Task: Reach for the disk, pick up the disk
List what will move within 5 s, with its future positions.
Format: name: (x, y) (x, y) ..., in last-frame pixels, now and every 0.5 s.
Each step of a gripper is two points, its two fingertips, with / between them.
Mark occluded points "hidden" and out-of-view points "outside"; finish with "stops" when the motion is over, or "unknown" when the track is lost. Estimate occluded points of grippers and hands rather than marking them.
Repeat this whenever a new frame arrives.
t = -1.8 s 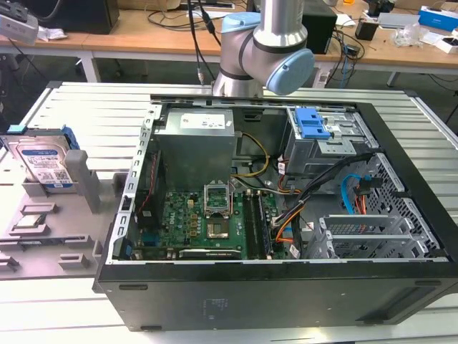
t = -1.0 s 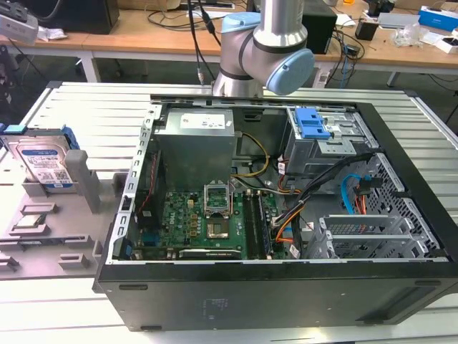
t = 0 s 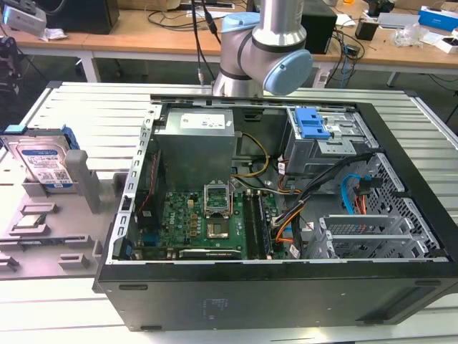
black robot gripper: (0, 133)/(16, 115) (3, 135)/(20, 117) (7, 137)/(23, 119) (10, 139)/(26, 121) (14, 141)/(29, 122) (16, 143)/(31, 125) (18, 146)/(33, 128) (19, 149)/(34, 131) (21, 152)/(35, 133) (23, 153)/(36, 135) (24, 154)/(35, 137)

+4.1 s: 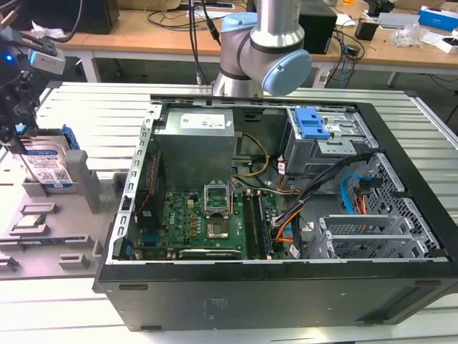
hard disk in blue caddy: (47, 161) (47, 161) (47, 161) (47, 161) (46, 161) (46, 161) (46, 161) (46, 161) (45, 159) (43, 157) (41, 152)
black robot gripper: (21, 153)/(36, 134) (23, 153)/(36, 136) (24, 154)/(35, 138) (26, 154)/(35, 139) (27, 155)/(35, 141) (27, 155)/(34, 144) (27, 155)/(34, 144) (27, 155)/(34, 144) (26, 153)/(33, 143) (24, 151)/(31, 140) (21, 145)/(28, 135)

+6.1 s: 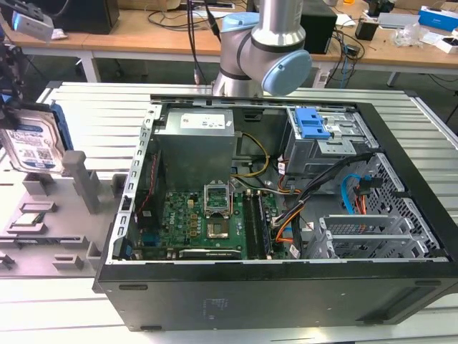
hard disk in blue caddy: (33, 139) (28, 133) (24, 126) (21, 119) (17, 113) (13, 104) (10, 97) (7, 90) (5, 84) (4, 76) (2, 68)
black robot gripper: (11, 129)/(19, 119) (5, 121)/(14, 111) (2, 113)/(9, 103) (1, 104)/(5, 95) (0, 97)/(1, 88) outside outside outside outside outside outside

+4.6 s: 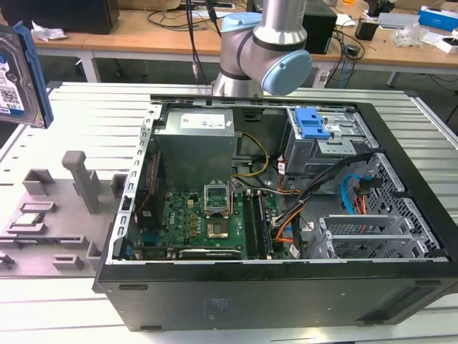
hard disk in blue caddy: (4, 75) (2, 66) (3, 60) (6, 58) (8, 55) (11, 52) (14, 49) (28, 49) (41, 49) (52, 49) (72, 49)
black robot gripper: outside outside outside outside outside outside outside outside outside (24, 16)/(33, 11) (47, 18)/(55, 12)

